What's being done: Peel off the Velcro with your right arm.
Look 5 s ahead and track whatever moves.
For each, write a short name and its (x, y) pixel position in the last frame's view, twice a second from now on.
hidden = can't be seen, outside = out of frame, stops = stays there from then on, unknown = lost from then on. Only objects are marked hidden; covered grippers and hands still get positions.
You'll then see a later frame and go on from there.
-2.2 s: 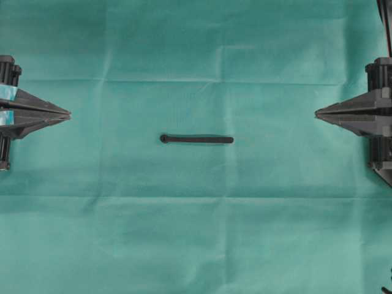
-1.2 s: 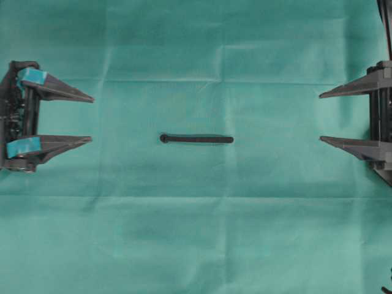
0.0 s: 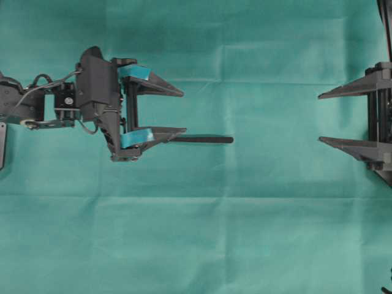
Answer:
black Velcro strap: (197, 140) (197, 140) (197, 140) (197, 140) (197, 140) (197, 140) (197, 139) (197, 139) (198, 139) (200, 136) (198, 131)
robot's left gripper: (172, 113) (176, 124) (181, 135) (187, 142) (190, 142) (189, 138) (187, 139) (186, 140) (189, 137) (176, 140) (178, 135)
robot's right gripper: (335, 119) (335, 119) (333, 120) (331, 120) (331, 121) (331, 121) (330, 121) (331, 121) (332, 120) (329, 113) (316, 116)

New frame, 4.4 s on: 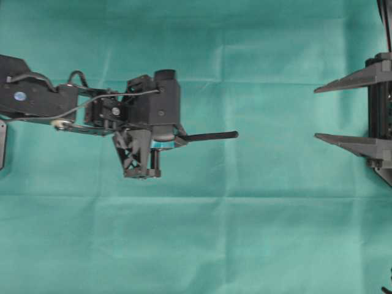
black Velcro strap: (200, 137) (200, 133) (194, 126) (187, 130) (187, 131) (187, 131) (185, 131) (183, 131) stops
robot's left gripper: (179, 139) (177, 135) (174, 130) (167, 135) (167, 136) (166, 136) (165, 136) stops
robot's right gripper: (332, 114) (319, 116) (287, 121) (262, 110) (251, 116) (242, 118) (242, 118) (240, 120) (238, 121) (234, 119) (234, 118)

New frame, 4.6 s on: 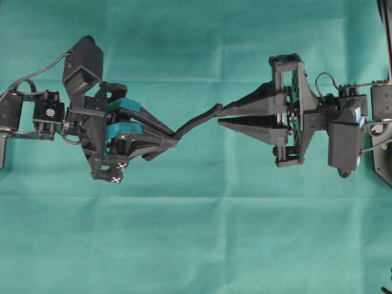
black Velcro strap: (181, 132) (181, 131) (181, 131) (181, 130) (183, 133) (184, 138) (183, 141) (180, 143) (178, 146) (175, 150) (170, 150)
robot's left gripper: (163, 135) (163, 135) (163, 135) (163, 135) (163, 135) (163, 135) (163, 135) (162, 135) (162, 136) (161, 135) (152, 136)
robot's right gripper: (234, 119) (234, 118) (230, 123) (212, 135) (199, 144) (194, 163) (190, 171) (183, 177) (183, 194) (190, 194) (199, 190)

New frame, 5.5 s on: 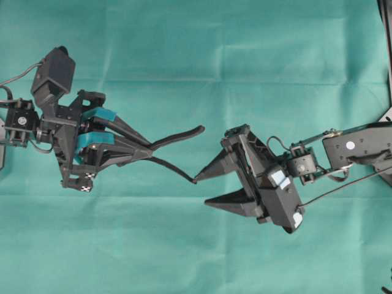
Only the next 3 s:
black Velcro strap: (160, 153) (153, 149) (145, 149) (151, 154) (153, 155) (164, 159) (165, 158)
robot's left gripper: (139, 144) (129, 146) (119, 145) (131, 150) (133, 151) (147, 156) (153, 157)
robot's right gripper: (210, 187) (222, 183) (237, 167) (248, 142) (254, 134) (259, 135) (260, 135)

